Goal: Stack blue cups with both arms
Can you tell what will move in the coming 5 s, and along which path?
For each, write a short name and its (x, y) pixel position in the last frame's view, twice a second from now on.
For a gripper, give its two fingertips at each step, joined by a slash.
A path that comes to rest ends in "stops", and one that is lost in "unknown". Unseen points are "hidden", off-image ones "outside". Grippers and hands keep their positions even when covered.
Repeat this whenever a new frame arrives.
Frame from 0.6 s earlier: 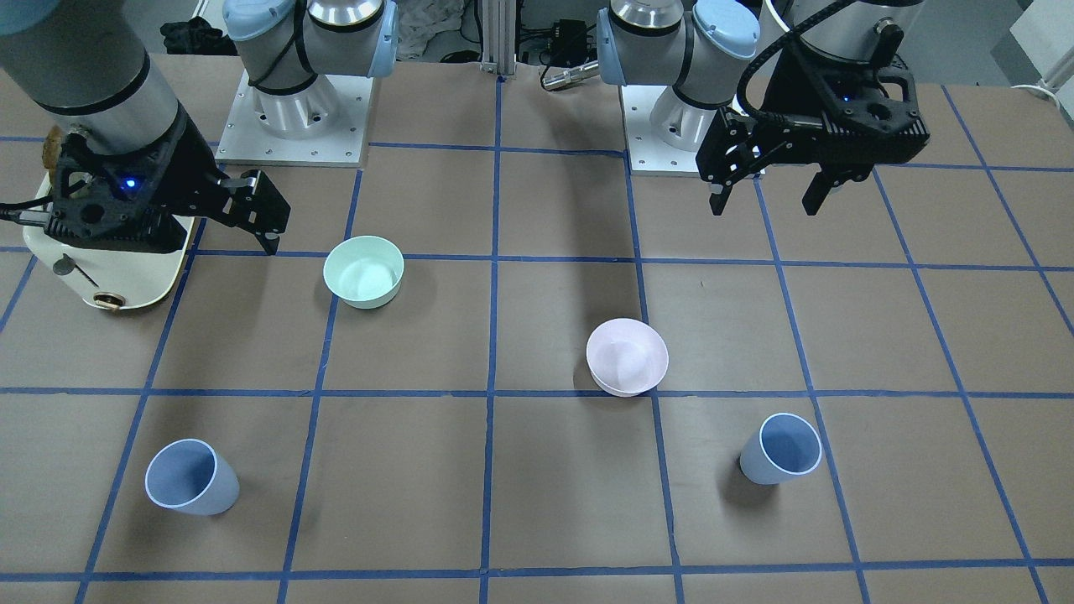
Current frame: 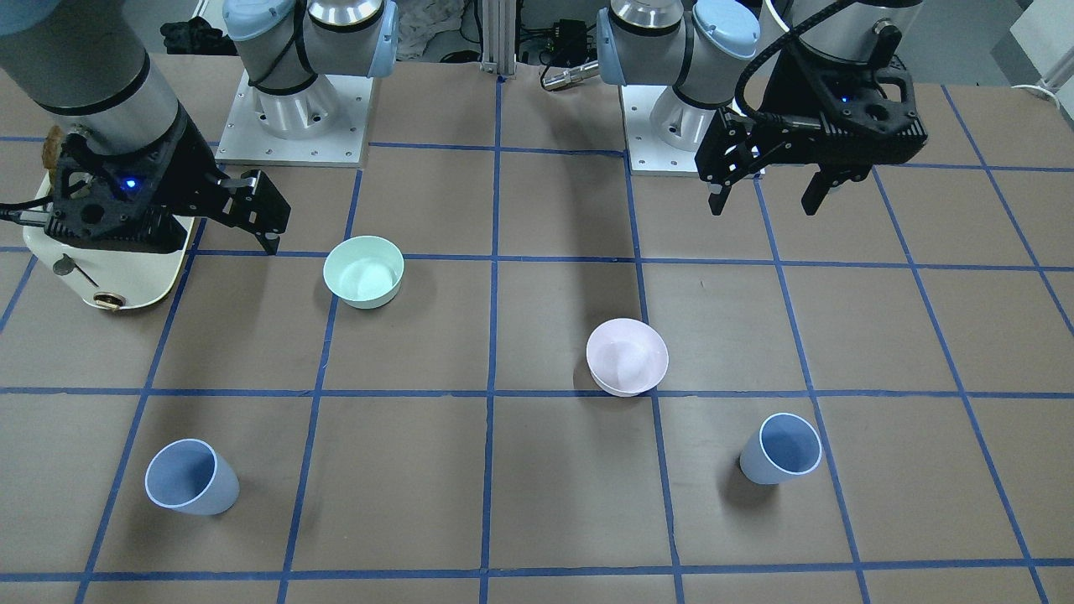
blue cup: (191, 476) (191, 476) (191, 476) (191, 476) (191, 476) (191, 476) (191, 476) (191, 476) (190, 475) (181, 473) (165, 470)
blue cup: (780, 448) (780, 448) (780, 448) (780, 448) (780, 448) (780, 448) (780, 448) (780, 448) (688, 455) (572, 450) (469, 432)
robot's left gripper: (800, 212)/(715, 212) (794, 224)/(711, 224) (794, 223)/(711, 223) (789, 240)/(707, 238) (810, 366)/(735, 370) (820, 430)/(750, 435) (800, 445)/(750, 448) (770, 451)/(767, 451) (683, 458)/(680, 458) (521, 426)/(518, 426) (467, 404)/(447, 405)
robot's right gripper: (273, 249)/(188, 244) (273, 250)/(188, 245) (267, 265)/(182, 260) (239, 302)/(156, 294) (178, 379)/(96, 370) (168, 446)/(88, 443) (170, 469)/(97, 465) (184, 473)/(115, 468) (189, 473)/(140, 470) (162, 470)/(158, 470) (144, 470)/(140, 470)

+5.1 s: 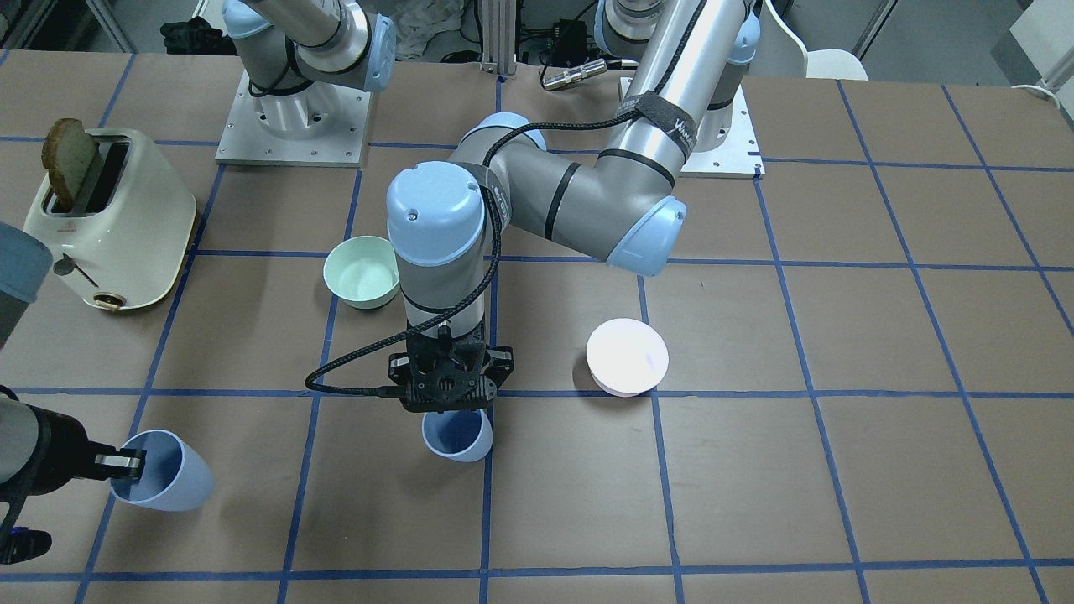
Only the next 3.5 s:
blue cup: (163, 470) (251, 440) (339, 410) (407, 392) (452, 388) (463, 400) (465, 414) (468, 411)
robot's left gripper: (471, 404)/(446, 406) (538, 376)/(465, 386) (630, 273)/(550, 282) (705, 190)/(626, 198) (738, 223)/(658, 224) stops
robot's right gripper: (140, 470)/(136, 470) (151, 450)/(147, 449) (274, 411)/(270, 410) (405, 374)/(402, 373) (435, 380)/(431, 379) (437, 385)/(434, 385) (453, 400)/(415, 392) (404, 402)/(328, 388)

